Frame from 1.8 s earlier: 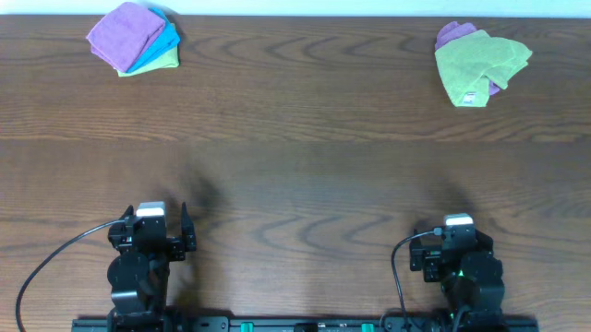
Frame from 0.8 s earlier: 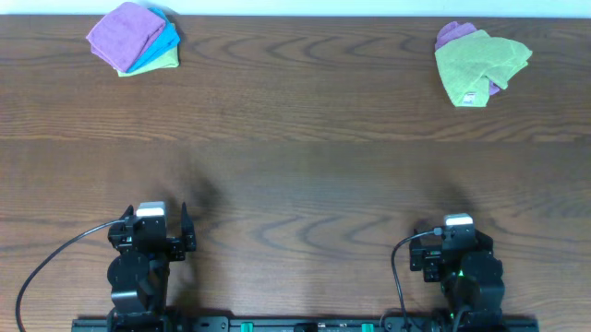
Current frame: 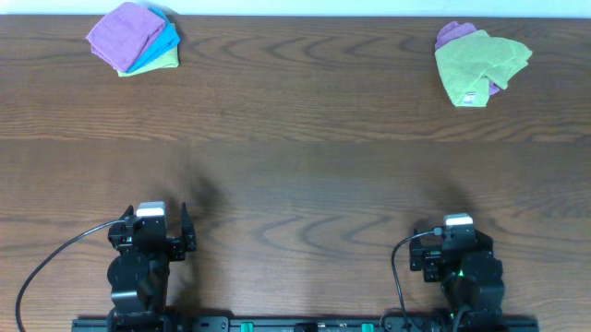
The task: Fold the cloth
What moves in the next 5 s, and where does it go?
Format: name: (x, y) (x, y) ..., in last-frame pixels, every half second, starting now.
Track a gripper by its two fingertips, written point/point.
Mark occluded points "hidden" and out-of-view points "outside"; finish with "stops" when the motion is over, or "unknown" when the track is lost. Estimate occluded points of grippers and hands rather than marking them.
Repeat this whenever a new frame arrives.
robot's right gripper: (415, 231)/(465, 227) (448, 171)/(510, 173) (447, 101)/(502, 106) (493, 38)/(540, 52) (478, 34)/(518, 49) (499, 44)/(532, 65) (499, 38)/(523, 57) (495, 46)/(517, 65) (501, 55)/(502, 57) (504, 35)/(504, 35) (463, 8)/(463, 8)

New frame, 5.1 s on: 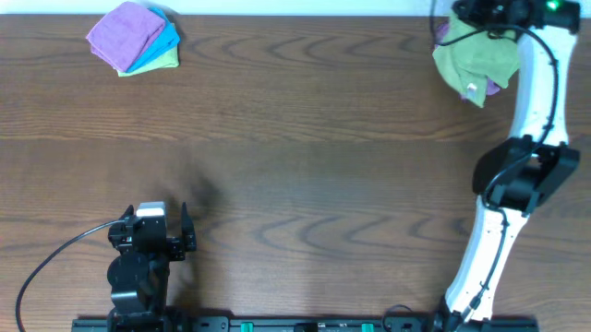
green cloth: (475, 56) (424, 64) (374, 72) (447, 134) (427, 92) (454, 146) (475, 192) (462, 199) (395, 171) (380, 164) (380, 164)
robot's right gripper: (450, 2)/(450, 2) outside outside (494, 44)/(494, 44) (477, 49)/(477, 49) (511, 52)/(511, 52) (536, 147)/(536, 147) (489, 142)/(489, 142) (339, 155)/(380, 131) (387, 161)/(433, 145) (395, 158)/(426, 156)

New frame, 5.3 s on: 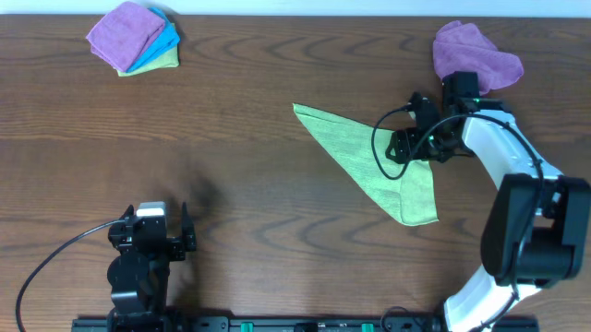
green cloth: (380, 164) (380, 164) (379, 163) (372, 165) (356, 173) (356, 181) stops
robot's right gripper: (387, 154)/(415, 152) (384, 145)/(405, 143) (392, 152)/(392, 152) (390, 133)/(390, 133) (310, 204)/(322, 193) (329, 185)/(359, 161) (374, 185)/(406, 165) (389, 194)/(426, 175) (382, 202)/(410, 181) (384, 193)/(406, 174) (385, 188)/(402, 172)

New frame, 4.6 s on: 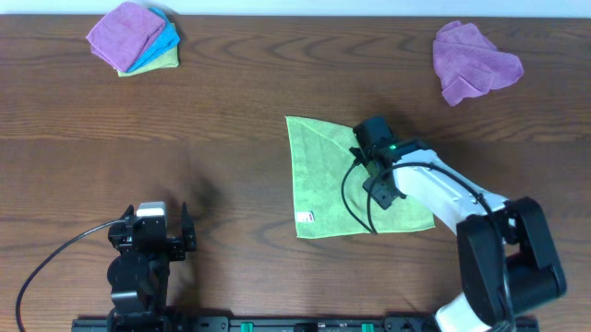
robot's left gripper: (136, 206)/(184, 205) (136, 206)/(184, 205) (136, 206)/(184, 205) (136, 206)/(184, 205) (136, 206)/(184, 205) (136, 206)/(184, 205) (136, 206)/(184, 205) (134, 207)/(183, 205) (148, 204)/(195, 206) (186, 202)/(223, 209) (215, 209)/(241, 217)
robot's right gripper: (384, 195)/(405, 176) (388, 185)/(398, 174) (393, 174)/(393, 174) (415, 103)/(439, 98) (404, 110)/(442, 99) (422, 59)/(459, 58) (337, 136)/(366, 102) (386, 208)/(439, 176) (399, 242)/(453, 217) (370, 226)/(425, 215) (351, 230)/(403, 228)

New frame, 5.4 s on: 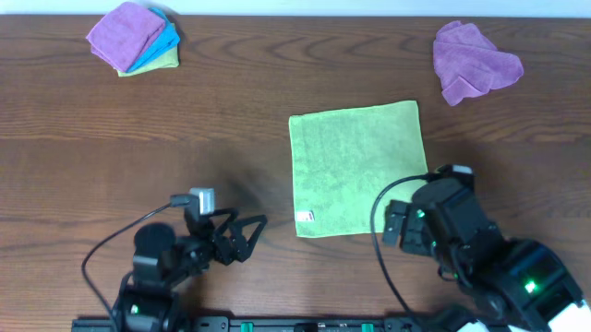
green cloth: (359, 171) (359, 171) (359, 171) (359, 171) (359, 171) (356, 169) (352, 166) (343, 160) (332, 155) (326, 151) (326, 151)
robot's left gripper: (239, 209)/(265, 218) (276, 160)/(314, 175) (298, 111)/(329, 124) (311, 123)/(311, 123) (309, 124)/(310, 125) (309, 123)/(309, 123) (287, 117)/(288, 117) (272, 112)/(272, 113) (240, 102)/(241, 102) (242, 102)/(243, 103) (250, 195)/(250, 195)
robot's right gripper: (388, 211)/(441, 220) (441, 181)/(496, 196) (464, 165)/(488, 173) (471, 169)/(471, 169) (464, 169)/(464, 169) (464, 169)/(464, 169) (464, 169)/(464, 169) (463, 167)/(463, 167) (463, 166)/(463, 166) (461, 163)/(461, 163) (456, 153)/(456, 153)

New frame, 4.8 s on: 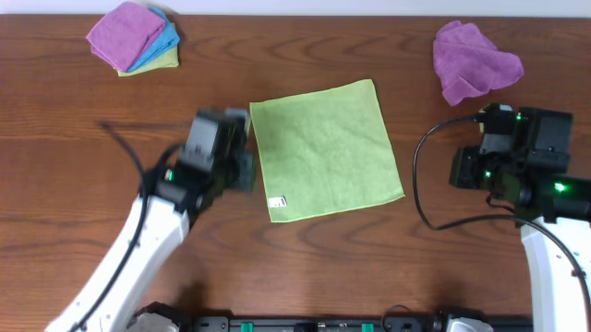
green cloth: (326, 151) (326, 151) (326, 151) (326, 151) (326, 151) (326, 151) (326, 151) (326, 151) (326, 149) (327, 144) (326, 129)
robot's left gripper: (247, 168)/(248, 168) (253, 211)/(256, 211) (245, 223)/(256, 218) (257, 218)/(269, 212) (269, 223)/(281, 217) (270, 224)/(283, 218) (269, 221)/(281, 216) (277, 212)/(288, 207) (284, 217)/(284, 216) (285, 183)/(286, 183) (281, 144)/(281, 144)
robot's right gripper: (454, 155)/(454, 155) (429, 168)/(434, 170) (416, 179)/(425, 184) (406, 186)/(417, 192) (401, 193)/(413, 198) (393, 188)/(402, 194) (389, 189)/(396, 193) (389, 189)/(396, 193) (395, 194)/(395, 194) (394, 184)/(394, 184) (384, 125)/(384, 125)

